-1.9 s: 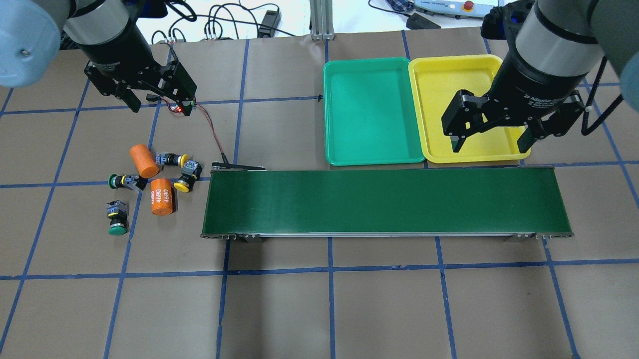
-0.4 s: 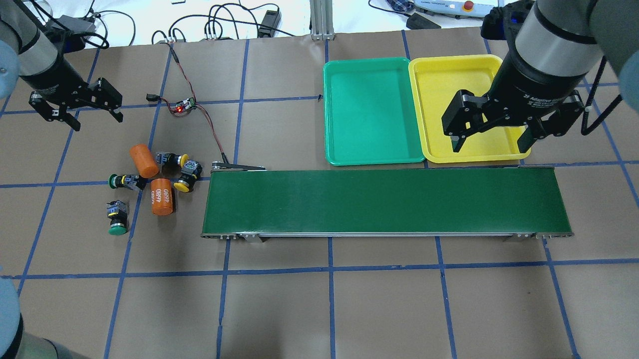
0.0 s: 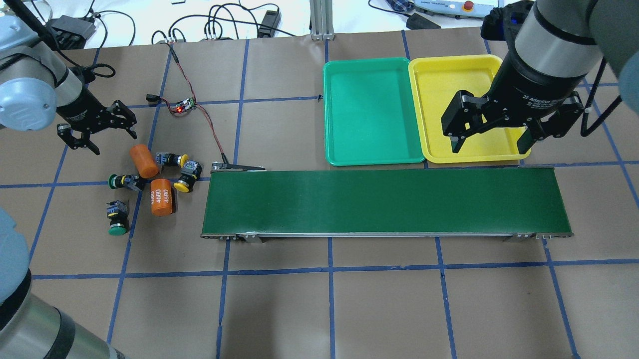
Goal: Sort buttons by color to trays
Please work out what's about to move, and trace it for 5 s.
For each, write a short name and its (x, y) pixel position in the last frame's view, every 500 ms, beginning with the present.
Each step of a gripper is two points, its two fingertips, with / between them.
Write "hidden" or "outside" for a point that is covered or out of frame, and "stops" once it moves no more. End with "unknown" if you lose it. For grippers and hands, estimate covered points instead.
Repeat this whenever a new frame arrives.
plain orange cylinder: (144, 161) (144, 161) (144, 161) (146, 160) (152, 151) (187, 149) (232, 174) (246, 193) (252, 196) (258, 196) (268, 196)
robot's left gripper: (100, 151)/(134, 137) (120, 157)/(149, 143) (131, 164)/(157, 151) (135, 158)/(151, 150) (138, 153)/(154, 141) (197, 165)/(207, 149) (228, 187)/(234, 171) (234, 207)/(240, 191) (231, 207)/(242, 181) (207, 200)/(231, 169) (146, 201)/(180, 178)

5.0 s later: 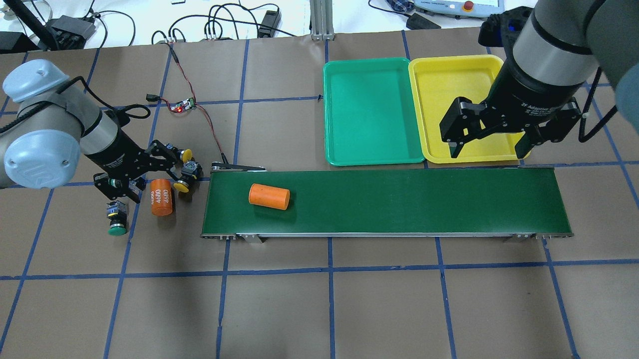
plain orange cylinder: (270, 196) (278, 196) (287, 196) (297, 196) (307, 196) (316, 196) (321, 195) (334, 196) (345, 196) (354, 196) (364, 196)
orange cylinder marked 4680: (162, 196) (162, 196) (162, 196) (160, 197) (155, 194) (149, 187) (147, 183) (213, 192) (239, 201) (248, 198) (258, 199)
robot's left gripper: (143, 200)/(177, 179) (127, 200)/(162, 191) (132, 195)/(167, 190) (142, 206)/(176, 198) (150, 207)/(168, 202) (140, 196)/(159, 187) (170, 198)/(186, 183) (229, 205)/(235, 188) (249, 210)/(251, 194) (234, 201)/(242, 176) (188, 169)/(206, 137)
robot's right gripper: (455, 152)/(515, 153) (455, 152)/(515, 153) (455, 152)/(514, 153) (453, 152)/(513, 153) (457, 148)/(517, 150) (458, 146)/(518, 148) (458, 140)/(517, 141) stops

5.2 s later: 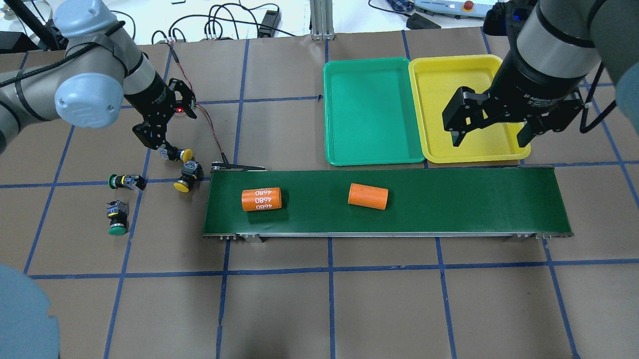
plain orange cylinder: (368, 196) (378, 196) (386, 196) (396, 196) (406, 196) (415, 196) (425, 196) (434, 196) (440, 196) (450, 196) (461, 196)
orange cylinder marked 4680: (262, 199) (271, 199) (279, 199) (289, 199) (299, 199) (307, 199) (317, 198) (327, 198) (333, 198) (342, 198) (353, 198)
yellow push button: (177, 154) (177, 154) (177, 154) (174, 154) (152, 137) (181, 148) (223, 165) (241, 177) (244, 185) (250, 190) (259, 193)
robot's left gripper: (172, 149)/(192, 120) (149, 146)/(171, 121) (155, 157)/(176, 135) (166, 162)/(178, 151) (149, 143)/(159, 136) (175, 144)/(187, 140) (222, 164)/(236, 164) (241, 172)/(254, 173) (243, 186)/(256, 187) (240, 194)/(263, 195) (217, 162)/(255, 160)

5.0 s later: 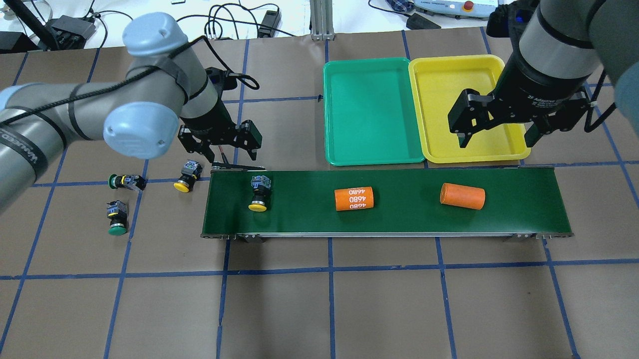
plain orange cylinder: (462, 196) (472, 196) (480, 195) (487, 195) (495, 195) (506, 195) (517, 195) (528, 195) (539, 194) (549, 194) (557, 194)
orange cylinder marked 4680: (354, 198) (363, 198) (370, 198) (378, 198) (386, 198) (396, 198) (407, 198) (418, 198) (428, 197) (438, 197) (447, 197)
yellow push button: (260, 193) (268, 193) (276, 193) (283, 193) (290, 193) (301, 193) (312, 193) (322, 193) (331, 193) (340, 193) (349, 193)
yellow push button: (188, 177) (188, 177) (188, 177) (188, 177) (186, 175) (183, 170) (208, 180) (232, 189) (253, 196) (263, 196) (270, 196)
robot's left gripper: (214, 159)/(252, 157) (164, 140)/(200, 136) (167, 149)/(198, 150) (173, 168)/(201, 173) (182, 170)/(197, 173) (180, 162)/(194, 164) (212, 177)/(228, 177) (236, 190)/(253, 190) (216, 175)/(252, 175) (136, 155)/(170, 159) (111, 147)/(132, 165)
robot's right gripper: (464, 142)/(524, 142) (464, 142)/(524, 142) (463, 144)/(524, 144) (463, 146)/(523, 146) (463, 147)/(523, 147) (463, 148)/(522, 148) (462, 146)/(522, 146) (462, 145)/(521, 146) (463, 145)/(522, 145) (456, 140)/(511, 142) (451, 147)/(503, 149)

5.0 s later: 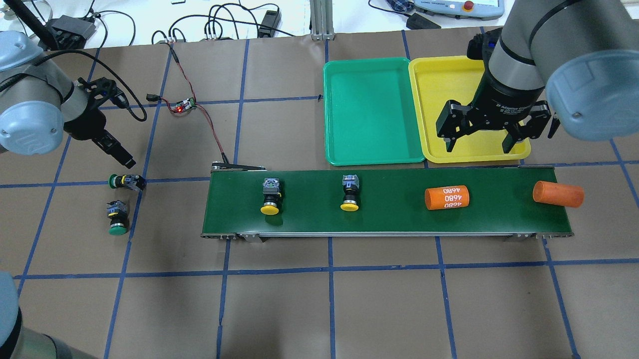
plain orange cylinder: (558, 194) (574, 206) (590, 217) (604, 226) (604, 226) (604, 226) (604, 226) (604, 226) (604, 226) hidden hidden
orange cylinder marked 4680: (447, 197) (457, 197) (467, 197) (476, 197) (486, 197) (495, 197) (504, 197) (513, 197) (523, 197) (532, 196) (541, 196)
yellow push button: (349, 193) (359, 193) (369, 193) (378, 192) (388, 192) (396, 192) (414, 182) (440, 161) (466, 141) (479, 132) (484, 130)
yellow push button: (271, 196) (280, 196) (289, 196) (299, 196) (308, 196) (317, 196) (325, 196) (334, 196) (343, 196) (352, 196) (360, 196)
green push button with yellow band: (127, 182) (126, 182) (126, 183) (125, 182) (135, 168) (169, 169) (202, 183) (225, 189) (249, 195) (263, 197) (272, 197)
robot's left gripper: (111, 147)/(131, 166) (123, 163)/(138, 186) (125, 172)/(140, 195) (128, 176)/(137, 190) (131, 155)/(138, 163) (168, 160)/(180, 162) (214, 182)/(227, 178) (236, 193)/(250, 189) (203, 173)/(242, 173) (135, 169)/(174, 167) (109, 194)/(146, 187)
robot's right gripper: (451, 148)/(502, 150) (442, 164)/(492, 168) (429, 173)/(476, 181) (406, 169)/(449, 179) (386, 172)/(427, 180) (383, 177)/(423, 185) (389, 182)/(418, 187) (408, 173)/(422, 176) (452, 136)/(467, 137) (478, 120)/(492, 120) (479, 122)/(497, 121)

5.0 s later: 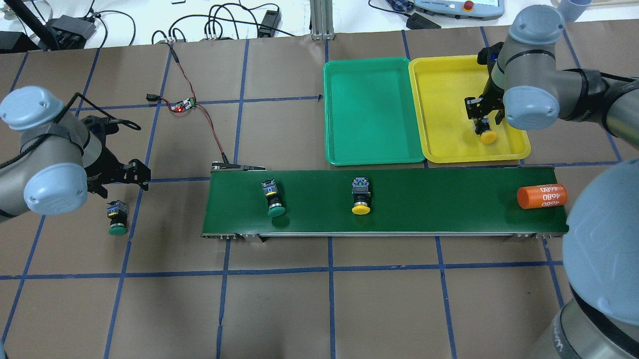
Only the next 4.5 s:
orange cylinder marked 4680: (542, 196) (551, 196) (558, 195) (572, 191) (590, 182) (589, 177) (590, 177) (591, 177) (591, 177) hidden
yellow push button: (360, 196) (369, 196) (376, 196) (385, 196) (396, 195) (403, 191) (413, 179) (433, 160) (460, 132) (463, 127)
green push button with yellow band: (273, 197) (281, 197) (287, 197) (296, 197) (307, 197) (313, 197) (323, 197) (332, 197) (341, 197) (347, 197)
green push button: (118, 217) (118, 217) (120, 217) (139, 202) (168, 176) (189, 178) (221, 189) (243, 195) (251, 195) (258, 195)
robot's left gripper: (108, 197)/(145, 189) (104, 213)/(139, 203) (120, 214)/(133, 210) (138, 191)/(150, 188) (167, 172)/(180, 170) (205, 175)/(218, 173) (227, 184)/(240, 182) (226, 188)/(257, 184) (212, 174)/(252, 169) (151, 149)/(199, 144)
robot's right gripper: (478, 122)/(498, 120) (468, 117)/(506, 114) (431, 131)/(473, 130) (391, 160)/(432, 162) (384, 174)/(423, 178) (386, 182)/(421, 186) (399, 182)/(416, 183) (422, 145)/(440, 148) (451, 120)/(468, 121) (452, 119)/(468, 119)

